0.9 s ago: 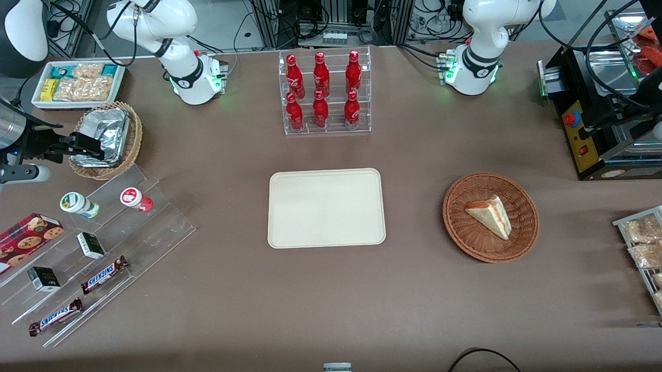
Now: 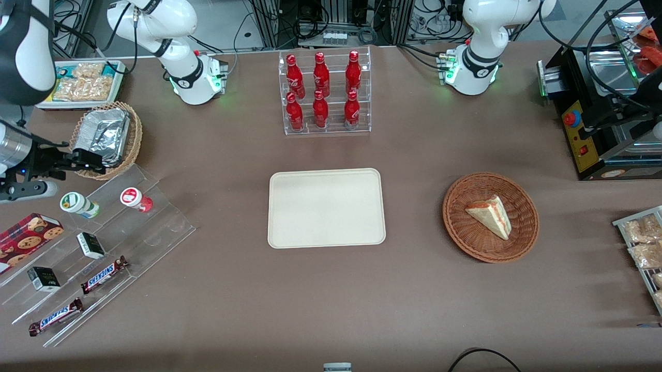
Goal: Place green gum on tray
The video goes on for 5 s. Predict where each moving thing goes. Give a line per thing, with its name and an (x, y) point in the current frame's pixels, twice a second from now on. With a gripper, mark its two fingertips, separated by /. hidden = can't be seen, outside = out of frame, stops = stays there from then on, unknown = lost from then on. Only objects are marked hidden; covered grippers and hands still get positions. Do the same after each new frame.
green and white gum bottle: (79, 205) (79, 205) (79, 205) (79, 205) (79, 205) (79, 205) (76, 205) (98, 208) (141, 207) (200, 205) hidden
gripper: (67, 176)/(103, 171) (47, 193)/(82, 179) (43, 206)/(74, 185) (50, 212)/(77, 190) (59, 213)/(85, 192) (69, 211)/(85, 197) (64, 211)/(81, 197) (83, 213)/(101, 200) (130, 210)/(150, 200) (190, 202)/(209, 195) (241, 203)/(260, 200)

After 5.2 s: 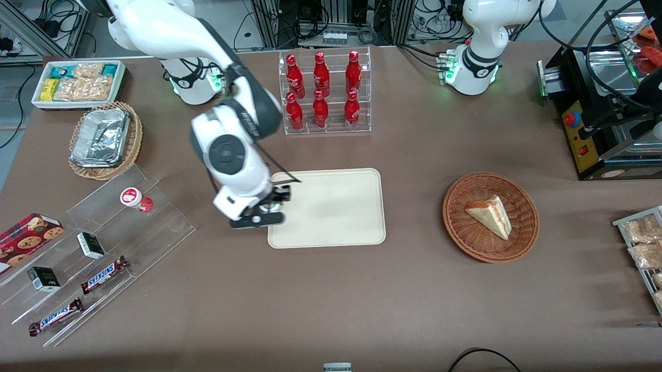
gripper: (262, 204)/(281, 202) (298, 206)/(316, 206) (311, 209)/(328, 209) (313, 209)/(330, 209) (309, 209)/(336, 209) (308, 212)/(336, 210) (280, 208)/(310, 204) (230, 215)/(262, 206) (183, 222)/(216, 214) (118, 213)/(153, 206) (83, 189)/(119, 182)

